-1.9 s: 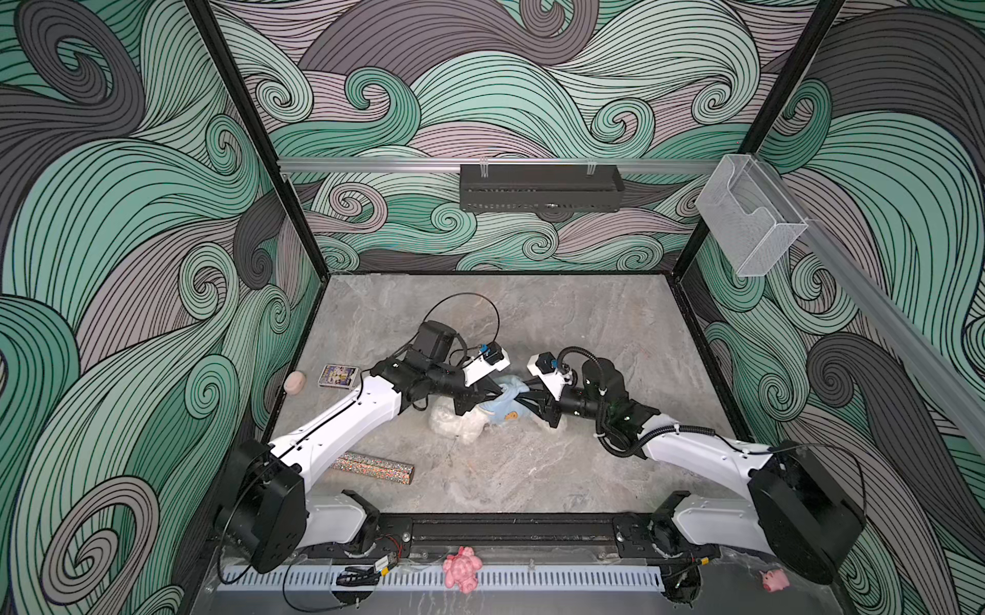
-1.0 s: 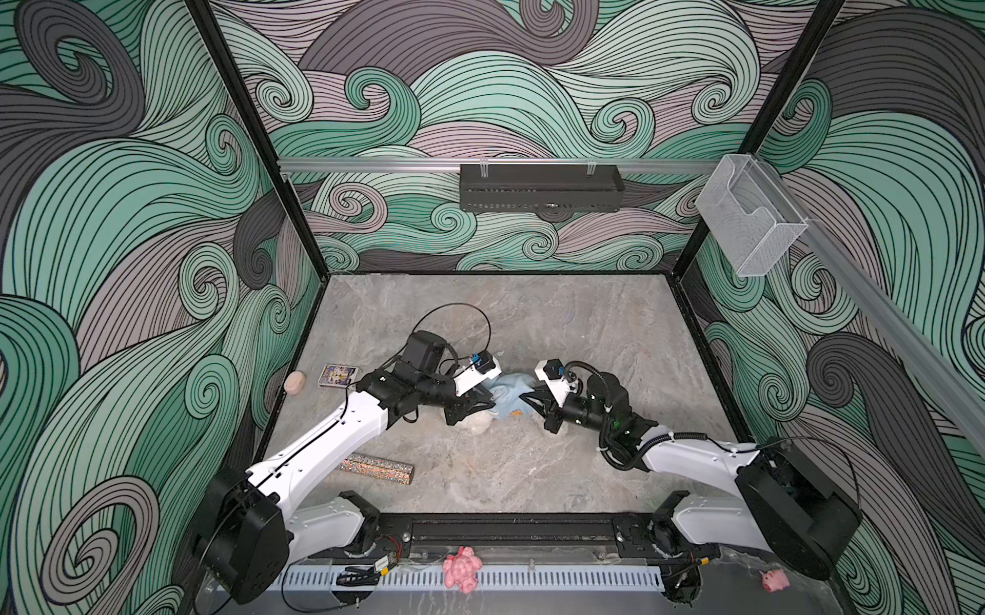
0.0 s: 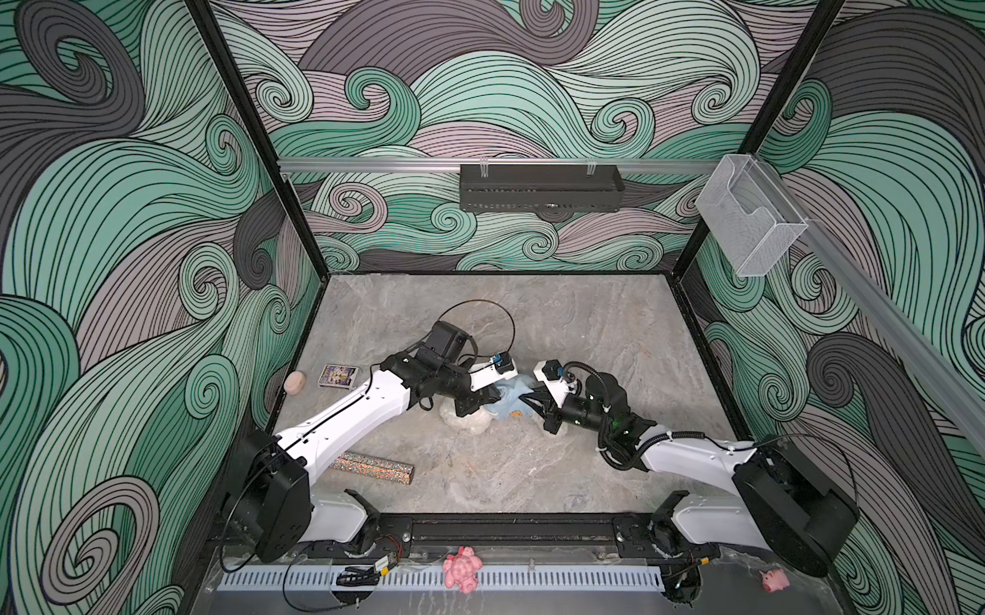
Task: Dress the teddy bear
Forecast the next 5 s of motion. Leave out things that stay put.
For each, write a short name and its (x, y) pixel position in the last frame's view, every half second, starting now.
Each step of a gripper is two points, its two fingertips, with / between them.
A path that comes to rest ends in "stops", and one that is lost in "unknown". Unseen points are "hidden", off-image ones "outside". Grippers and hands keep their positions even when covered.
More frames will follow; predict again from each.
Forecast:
robot's left gripper: (499, 396)/(500, 400) (501, 391)/(503, 400) (508, 395)/(511, 407) (511, 396)/(511, 397) (505, 368)/(505, 369) (505, 380)/(505, 380) (504, 385)/(506, 391) (511, 381)/(515, 392) (518, 391)/(519, 394) (506, 362)/(507, 362) (492, 375)/(498, 382)
robot's right gripper: (519, 395)/(520, 394) (519, 395)/(520, 394) (516, 395)/(517, 395) (516, 389)/(517, 388) (530, 377)/(531, 377) (526, 386)/(527, 385) (526, 391)/(527, 391) (525, 393)/(526, 392) (523, 392)/(524, 391) (532, 378)/(533, 378) (529, 389)/(530, 388)

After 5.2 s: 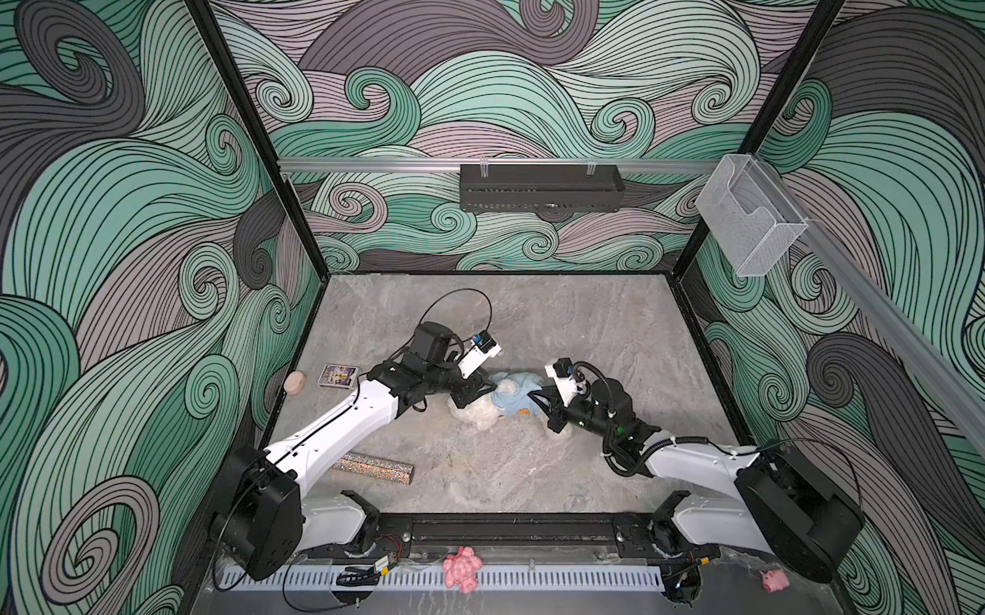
light blue toy shirt: (519, 395) (519, 395) (519, 393) (517, 394) (515, 397) (517, 400) (513, 401) (512, 403) (507, 411) stops
robot's left gripper: (489, 377)/(496, 387) (511, 374)/(515, 387) (512, 388)/(513, 389) (493, 364)/(493, 364) (506, 377)/(507, 377) (510, 380)/(510, 380) (513, 375)/(514, 375) (509, 373)/(510, 373) (501, 385)/(501, 386) (501, 373)/(508, 386) (509, 382)/(515, 396)
robot's right gripper: (528, 392)/(529, 392) (527, 394)/(528, 393) (528, 394)/(528, 393) (530, 385)/(530, 384) (520, 398)/(531, 385) (508, 396)/(525, 369) (502, 388)/(513, 377) (505, 390)/(517, 379) (502, 398)/(507, 391) stops

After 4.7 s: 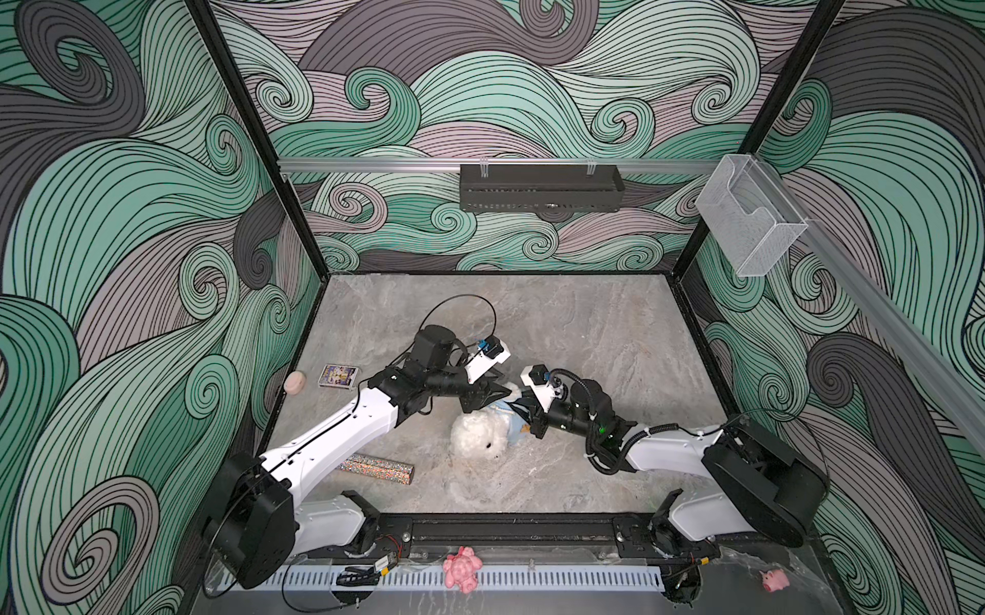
white teddy bear: (500, 420) (500, 420) (510, 416) (516, 415) (517, 417) (516, 418) (513, 415) (509, 400) stops
light blue toy shirt: (508, 415) (508, 415) (511, 411) (512, 409) (512, 411) (512, 414) (510, 411) (507, 394) stops
robot's left gripper: (504, 378)/(510, 393) (512, 386)/(515, 396) (514, 384)/(515, 385) (521, 388)/(522, 389) (514, 385)/(515, 385) (510, 381)/(510, 381) (510, 380)/(510, 380) (514, 369)/(514, 369) (508, 364)/(510, 365) stops
robot's right gripper: (506, 401)/(507, 398) (506, 401)/(507, 399) (507, 406)/(523, 382) (500, 403)/(515, 383) (503, 399)/(517, 386) (502, 400)/(521, 385) (499, 404)/(521, 383) (529, 386)/(553, 364) (518, 358)/(531, 350) (522, 364)/(523, 363) (535, 354)/(541, 352)

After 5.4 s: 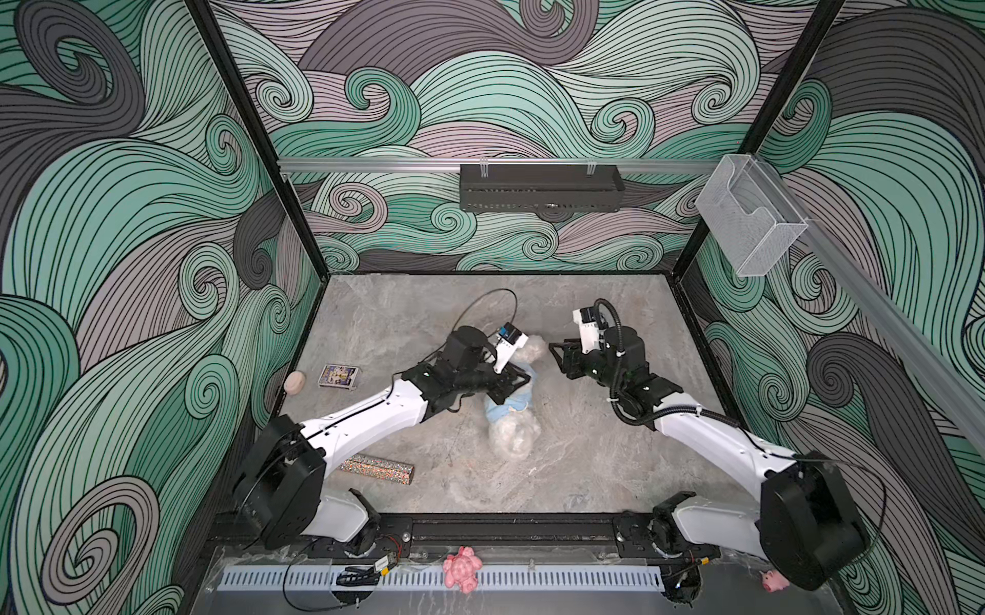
white teddy bear: (511, 398) (554, 411) (563, 415) (528, 411) (516, 411) (516, 412) (516, 412) (518, 411) (522, 411) (529, 403) (527, 404)
light blue toy shirt: (509, 392) (559, 400) (569, 403) (535, 403) (524, 407) (525, 409) (525, 409) (527, 408) (529, 407) (536, 400) (535, 399)
robot's left gripper: (526, 375)/(531, 380) (535, 373)/(556, 390) (534, 392)/(566, 410) (506, 404)/(527, 421) (499, 408)/(510, 421) (501, 408)/(512, 423) (501, 408)/(512, 423) (499, 406)/(513, 423) (494, 407)/(509, 424) (491, 402)/(510, 420) (458, 366)/(487, 373)
robot's right gripper: (551, 345)/(565, 342) (570, 353)/(585, 351) (572, 383)/(587, 381) (577, 380)/(593, 379) (541, 384)/(548, 384) (540, 384)/(544, 384) (541, 387)/(542, 387) (556, 387)/(556, 387) (562, 387)/(563, 387) (564, 382)/(575, 382) (539, 406)/(562, 392)

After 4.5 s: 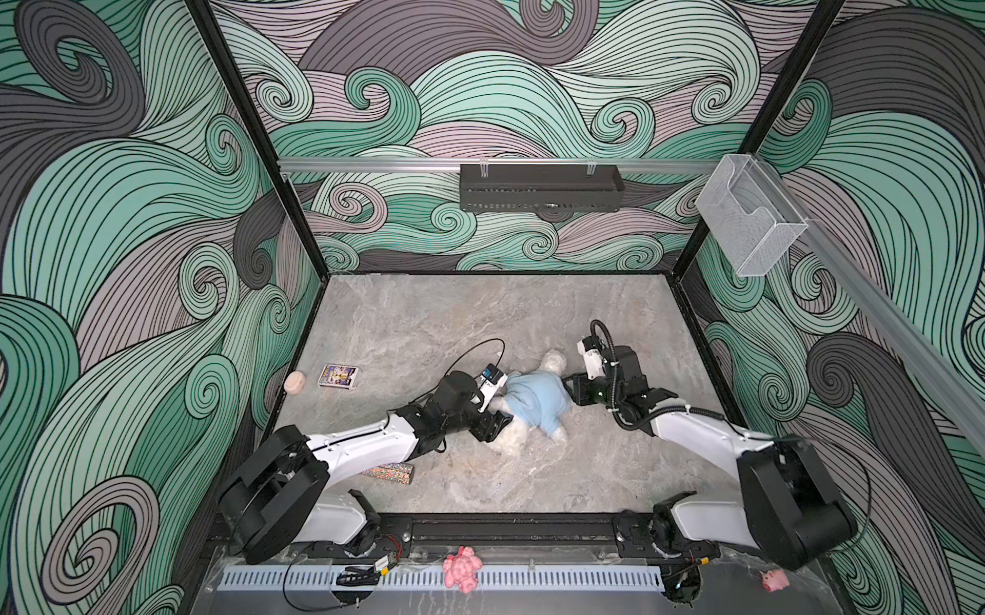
white teddy bear: (529, 403) (527, 404) (525, 404) (531, 377) (533, 375) (521, 379) (500, 394) (491, 401) (500, 393) (514, 375) (513, 360)
light blue toy shirt: (536, 400) (535, 399) (534, 396) (540, 371) (542, 372) (526, 374) (502, 389) (492, 398) (502, 394) (511, 378) (511, 361)
robot's left gripper: (490, 400)/(510, 417) (457, 366)/(486, 373) (456, 370)/(487, 380) (483, 373)/(504, 407) (495, 360)/(509, 397) (493, 360)/(494, 361) (460, 373)/(462, 375) (458, 380)/(459, 381) (475, 373)/(476, 374) (473, 325)/(502, 343) (449, 339)/(482, 350)
robot's right gripper: (562, 382)/(574, 380) (539, 410)/(563, 396) (541, 428)/(552, 423) (546, 390)/(547, 390) (545, 391)/(546, 391) (538, 382)/(547, 381) (525, 410)/(543, 378) (499, 419)/(513, 384) (509, 394)/(523, 377) (528, 376)/(537, 375) (535, 365)/(553, 363)

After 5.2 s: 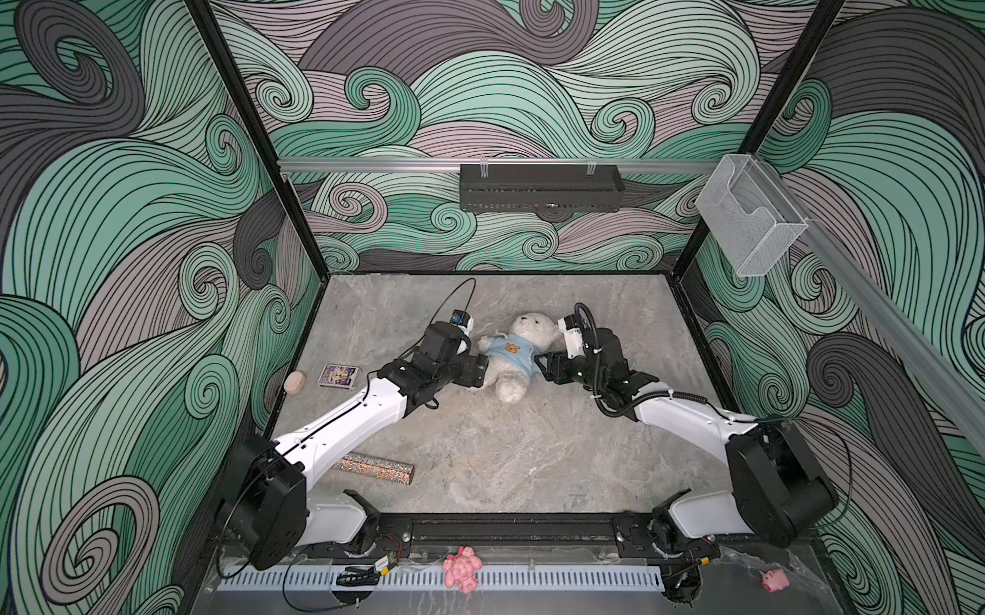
white teddy bear: (512, 355) (509, 360) (517, 373) stops
robot's left gripper: (455, 354)/(487, 362) (472, 359)/(499, 362) (501, 395)/(523, 398) (469, 349)/(496, 349) (482, 343)/(505, 339) (496, 345)/(501, 343) (497, 345)/(499, 345) (496, 342)/(498, 341) (483, 327)/(502, 325) (412, 333)/(450, 336) (353, 363)/(392, 358)
robot's right gripper: (535, 358)/(555, 355) (526, 351)/(545, 350) (528, 359)/(543, 357) (521, 371)/(537, 359) (500, 387)/(510, 372) (504, 378)/(505, 377) (514, 396)/(514, 395) (514, 401)/(524, 389) (547, 361)/(567, 350) (598, 341)/(641, 336) (627, 363)/(669, 366)

